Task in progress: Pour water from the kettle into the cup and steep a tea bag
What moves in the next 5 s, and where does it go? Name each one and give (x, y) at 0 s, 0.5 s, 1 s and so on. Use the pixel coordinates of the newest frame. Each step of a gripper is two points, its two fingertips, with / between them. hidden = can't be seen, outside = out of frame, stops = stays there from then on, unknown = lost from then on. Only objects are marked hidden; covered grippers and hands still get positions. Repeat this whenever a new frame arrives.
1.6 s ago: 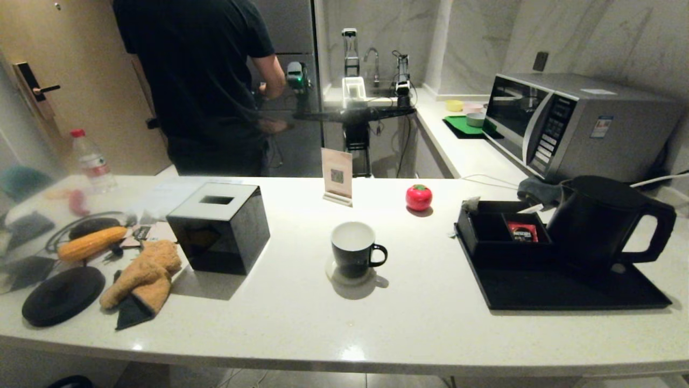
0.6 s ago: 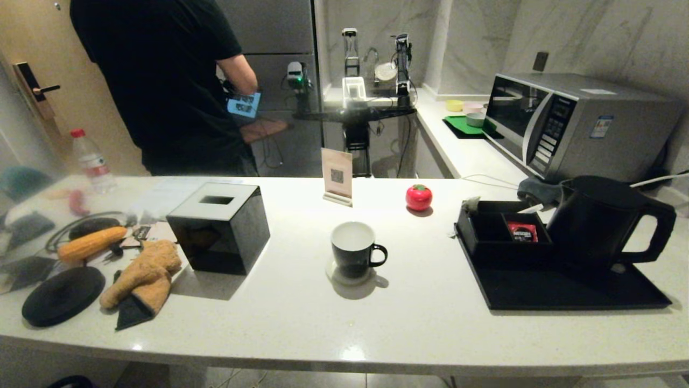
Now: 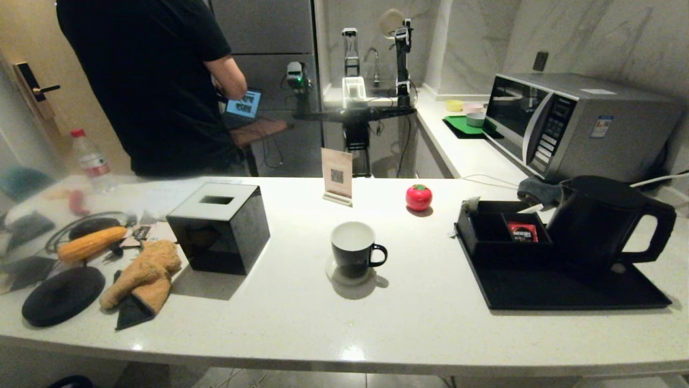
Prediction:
robot's right gripper: outside outside outside outside outside outside (673, 259)/outside (648, 253)/outside (646, 250)/outside (646, 243)/outside (642, 241)/outside

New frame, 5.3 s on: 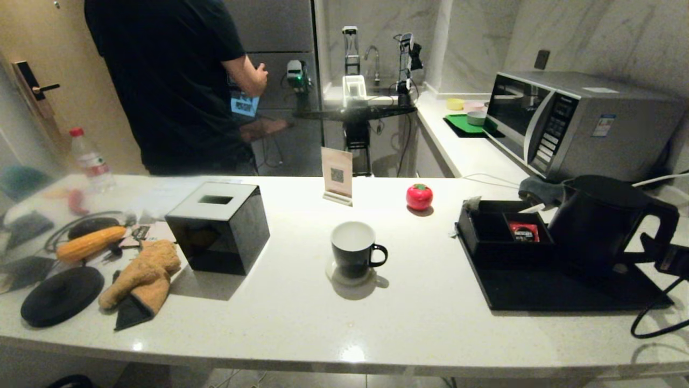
robot's right gripper: (641, 236)/outside (633, 223)/outside (632, 218)/outside (631, 217)/outside (630, 210)/outside (620, 211)/(679, 220) (627, 214)/(663, 219) (639, 214)/(653, 216) (643, 209)/(657, 211) (647, 207)/(662, 209) (652, 203)/(667, 206)

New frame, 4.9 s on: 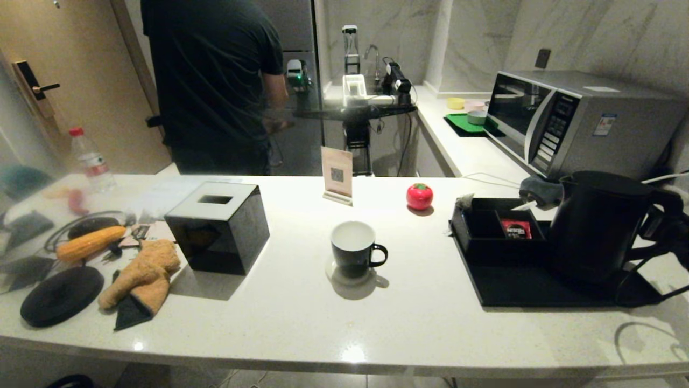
black electric kettle: (605, 224) (610, 219) (618, 200) (627, 196) (630, 199) (613, 208) (591, 217) (568, 226) (537, 236) (507, 230) (484, 222)
robot's right gripper: (651, 203)/(666, 206) (659, 194)/(675, 197) (676, 175)/outside outside outside (681, 173)/outside (642, 174)/(660, 176) (618, 179)/(635, 181) (583, 186)/(600, 187) (554, 183)/(570, 183) (527, 178)/(543, 178)

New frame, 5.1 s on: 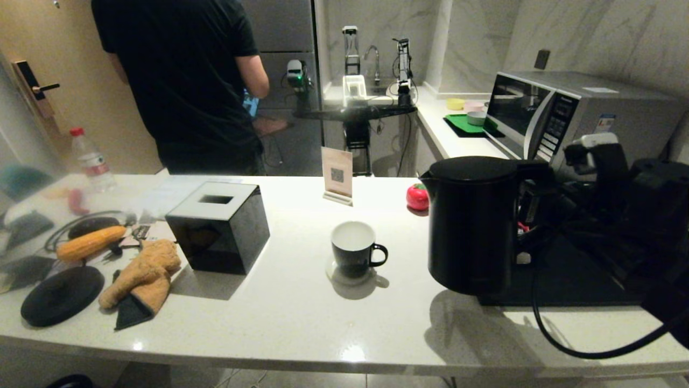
black electric kettle: (478, 222) (463, 217) (448, 223) (439, 222) (431, 218) (424, 215) (421, 220) (419, 226) (419, 229) stops
robot's right gripper: (523, 177)/(538, 176) (507, 172)/(522, 171) (489, 173)/(504, 170) (478, 172)/(493, 168) (465, 164)/(480, 159) (457, 163)/(471, 158) (452, 166)/(466, 160) (448, 172)/(461, 166) (446, 176)/(458, 170) stops

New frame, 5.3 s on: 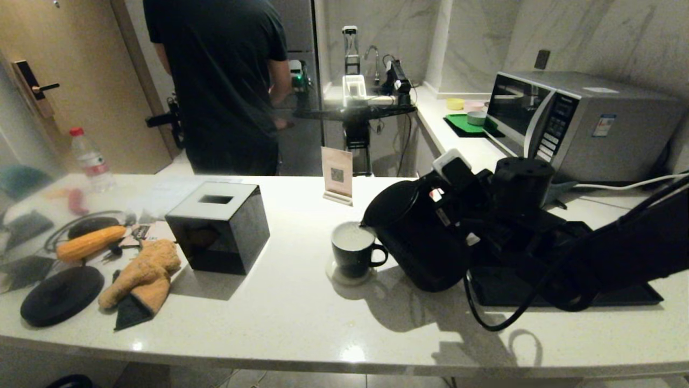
robot's right gripper: (441, 178)/(453, 170) (441, 178)/(452, 170) (441, 178)/(452, 170) (440, 176)/(450, 168) (439, 175)/(450, 167) (439, 171)/(449, 162) (439, 169)/(449, 160) stops

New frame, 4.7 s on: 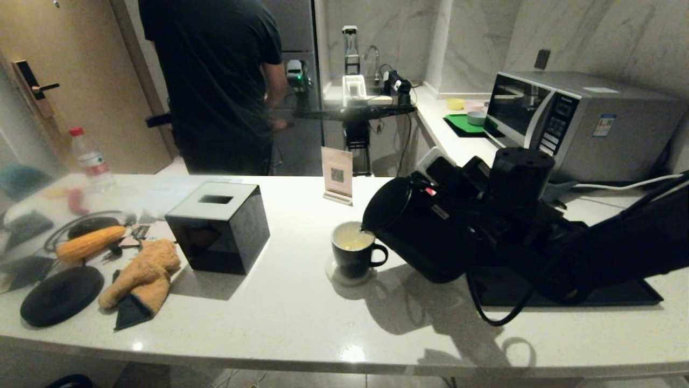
black electric kettle: (420, 225) (418, 225) (413, 227) (412, 220) (411, 214) (420, 208) (462, 195) (506, 182) (547, 179) (585, 186) (618, 192)
robot's right gripper: (435, 169)/(445, 159) (433, 169)/(443, 159) (429, 170)/(439, 160) (430, 163)/(441, 154) (434, 157)/(446, 149) (452, 151)/(466, 144) (497, 134)/(512, 130) (555, 131)/(572, 129) (617, 134)/(636, 135) (670, 149)/outside outside

